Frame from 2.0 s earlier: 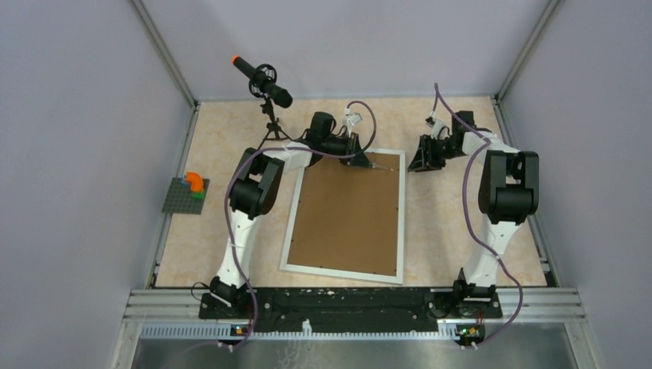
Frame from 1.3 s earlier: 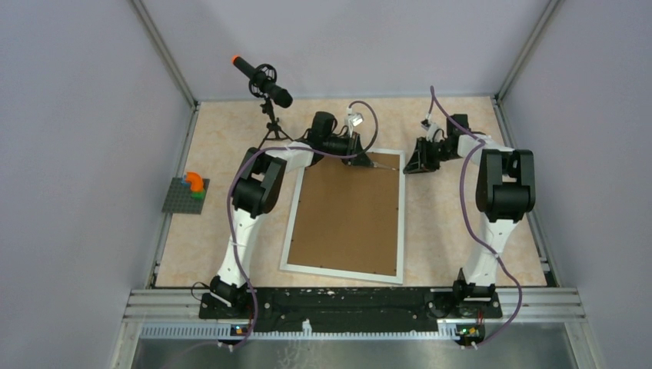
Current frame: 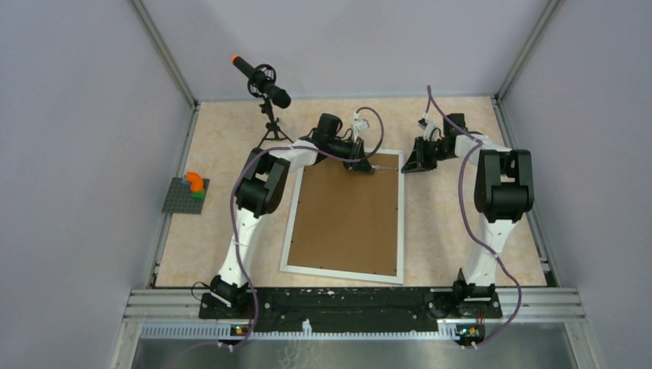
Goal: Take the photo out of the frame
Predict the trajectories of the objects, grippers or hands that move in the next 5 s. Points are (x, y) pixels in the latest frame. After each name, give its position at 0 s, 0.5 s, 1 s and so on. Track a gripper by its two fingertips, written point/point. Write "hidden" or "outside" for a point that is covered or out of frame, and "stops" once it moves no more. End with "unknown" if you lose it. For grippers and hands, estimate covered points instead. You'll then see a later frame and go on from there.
thin clear-handled screwdriver: (381, 168) (381, 168) (386, 166) (395, 164) (403, 163) (396, 146) (392, 148) (389, 160) (386, 168) (383, 172) (365, 172)
robot's left gripper: (374, 172)/(375, 173) (376, 173)/(377, 174) (379, 172)/(380, 173) (407, 168)/(407, 170) (409, 160)/(410, 162) (403, 133)/(405, 134) (399, 136)/(401, 137) (384, 148)/(388, 154) (388, 165)/(390, 168) (388, 172)/(389, 173) (370, 174)/(371, 175)
robot's right gripper: (402, 171)/(403, 171) (402, 171)/(402, 172) (403, 171)/(403, 172) (401, 171)/(401, 171) (400, 172)/(407, 173) (405, 156)/(418, 150) (393, 159)/(393, 159) (395, 167)/(395, 167) (391, 175)/(391, 175) (392, 178)/(392, 178) (400, 171)/(408, 161)

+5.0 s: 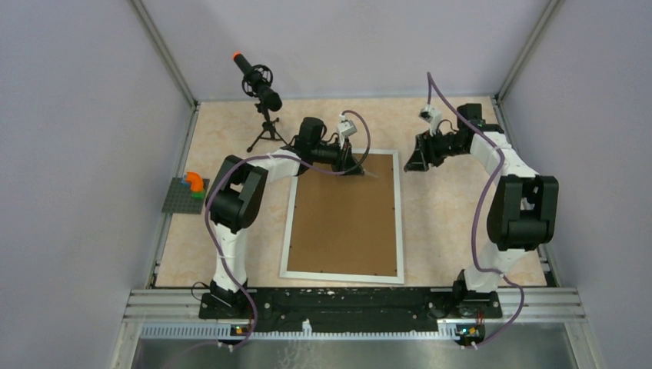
thin clear-handled screwdriver: (365, 172) (373, 159) (374, 171) (376, 167) (376, 166) (375, 166) (375, 167) (375, 167) (386, 162) (392, 161) (384, 160)
robot's left gripper: (364, 171)/(365, 172) (370, 157)/(371, 160) (369, 168)/(369, 170) (371, 166)/(371, 168) (374, 164)/(374, 166) (370, 164)/(370, 167) (369, 167)/(370, 169) (370, 168)/(370, 170) (388, 159)/(389, 162) (397, 156)/(398, 159) (394, 144)/(395, 147)
robot's right gripper: (404, 168)/(412, 163) (403, 169)/(409, 170) (401, 171)/(405, 173) (395, 174)/(398, 175) (396, 174)/(397, 174) (394, 173)/(395, 173) (394, 173)/(395, 173) (394, 173)/(395, 173) (394, 173)/(395, 173) (394, 173)/(396, 173) (391, 165)/(402, 166)

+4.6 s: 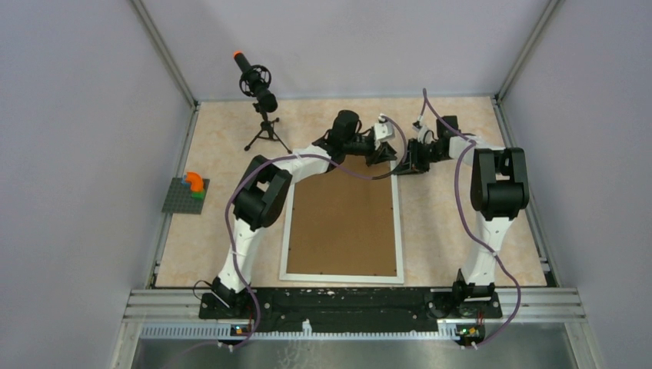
thin clear-handled screwdriver: (392, 161) (381, 159) (373, 158) (371, 160) (368, 164) (372, 160) (375, 156) (372, 155) (371, 172) (364, 183) (367, 195)
robot's left gripper: (398, 156)/(398, 159) (392, 144)/(393, 147) (377, 151)/(378, 154) (376, 152)/(378, 155) (373, 158)/(374, 160) (377, 153)/(378, 156) (384, 141)/(385, 142) (371, 148)/(373, 156) (377, 164)/(376, 171) (375, 172)/(376, 174) (361, 194)/(362, 195)
robot's right gripper: (394, 173)/(396, 173) (390, 164)/(401, 166) (387, 170)/(396, 171) (391, 169)/(392, 169) (392, 166)/(392, 167) (395, 152)/(404, 153) (374, 167)/(380, 159) (378, 170)/(378, 169) (378, 184)/(378, 183) (379, 186)/(381, 178) (401, 197)/(408, 196)

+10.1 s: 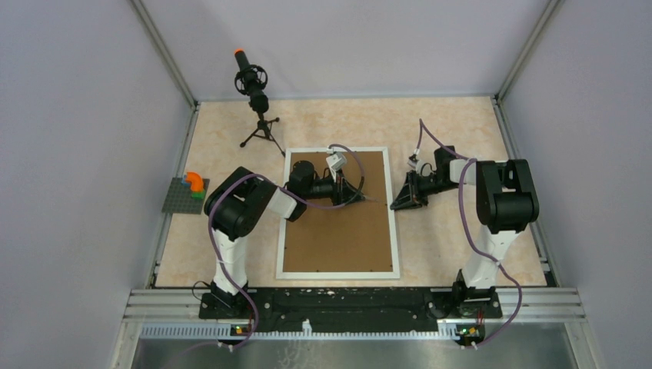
white picture frame with brown backing: (337, 213) (338, 213) (338, 212) (338, 212) (337, 213) (330, 215) (330, 215) (330, 215) (330, 215) (331, 213) (338, 180)
thin clear-handled screwdriver: (367, 199) (369, 200) (371, 201) (374, 202) (385, 199) (389, 203) (374, 190) (356, 183) (353, 186) (352, 186) (349, 182)
robot's left gripper: (364, 196)/(365, 198) (369, 200)/(370, 202) (371, 200)/(372, 202) (373, 201)/(373, 203) (382, 197)/(383, 199) (403, 202)/(403, 205) (380, 184)/(381, 187) (361, 176)/(362, 178) (359, 182)/(360, 184) (357, 181)/(358, 183) (353, 178)/(354, 180)
robot's right gripper: (392, 208)/(393, 209) (391, 208)/(393, 209) (392, 208)/(393, 209) (391, 208)/(393, 209) (391, 208)/(392, 209) (386, 212)/(387, 212) (389, 191)/(402, 195) (376, 204)/(390, 205) (377, 208)/(387, 208) (386, 205)/(387, 206) (389, 171)/(390, 171)

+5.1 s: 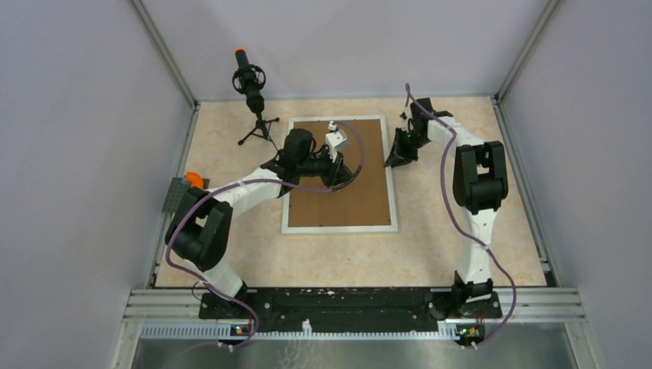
thin clear-handled screwdriver: (348, 181) (357, 145) (361, 135) (360, 132) (363, 157) (364, 176) (363, 193) (366, 206) (373, 213) stops
robot's left gripper: (353, 176)/(354, 178) (364, 140)/(366, 142) (373, 125)/(374, 126) (354, 123)/(359, 130) (354, 145)/(357, 152) (364, 170)/(365, 171) (352, 197)/(353, 198) (368, 205)/(368, 207) (371, 212)/(371, 215) stops
robot's right gripper: (388, 166)/(390, 166) (383, 137)/(398, 135) (358, 149)/(367, 141) (368, 153)/(368, 153) (373, 170)/(373, 170) (372, 175)/(373, 175) (393, 182)/(411, 167) (396, 208)/(407, 208) (394, 215)/(401, 216) (394, 217)/(398, 219) (394, 218)/(396, 219)

